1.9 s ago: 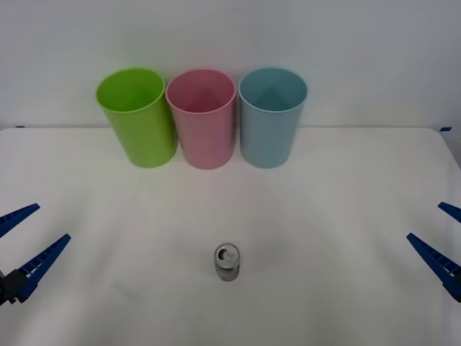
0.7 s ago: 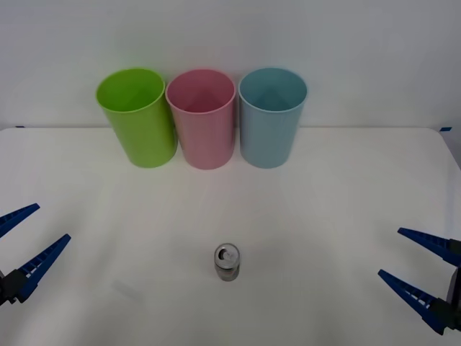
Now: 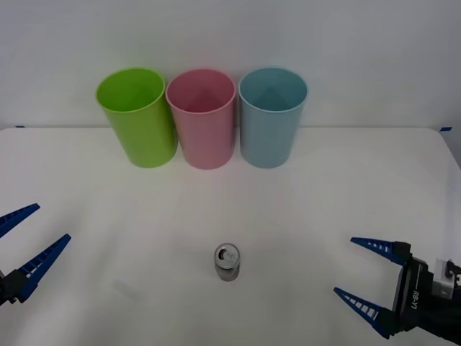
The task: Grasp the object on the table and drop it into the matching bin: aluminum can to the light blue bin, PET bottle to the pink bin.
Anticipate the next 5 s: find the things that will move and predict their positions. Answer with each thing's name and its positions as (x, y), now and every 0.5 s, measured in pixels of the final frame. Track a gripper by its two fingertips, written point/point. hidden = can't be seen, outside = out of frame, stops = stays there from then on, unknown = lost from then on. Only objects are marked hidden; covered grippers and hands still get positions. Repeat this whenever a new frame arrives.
black aluminum can: (227, 262) (227, 262) (227, 262) (227, 262) (227, 262) (227, 262) (226, 262) (226, 261) (237, 254) (273, 230) (311, 195)
robot's right gripper: (339, 286)/(354, 241) (294, 290)/(308, 245) (250, 282)/(268, 240) (227, 283)/(246, 241) (212, 280)/(232, 238) (203, 279)/(226, 238) (206, 272)/(222, 244) (213, 259)/(214, 257) (221, 254)/(223, 251) (251, 229)/(253, 226) (294, 186)/(297, 183)

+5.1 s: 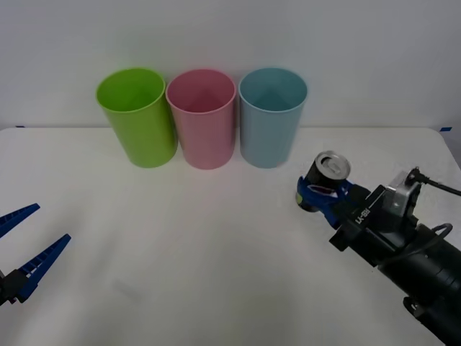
black aluminum can: (323, 182) (328, 133) (314, 93) (293, 69) (281, 52) (278, 52) (273, 70) hidden hidden hidden hidden
robot's right gripper: (303, 172)/(306, 169) (315, 121)/(318, 119) (296, 81)/(299, 79) (278, 58)/(281, 57) (270, 42)/(273, 42) (269, 40)/(272, 39) (256, 43)/(285, 36) (252, 50)/(294, 39) (265, 74)/(306, 56) (284, 127)/(320, 102) (309, 177)/(342, 144)

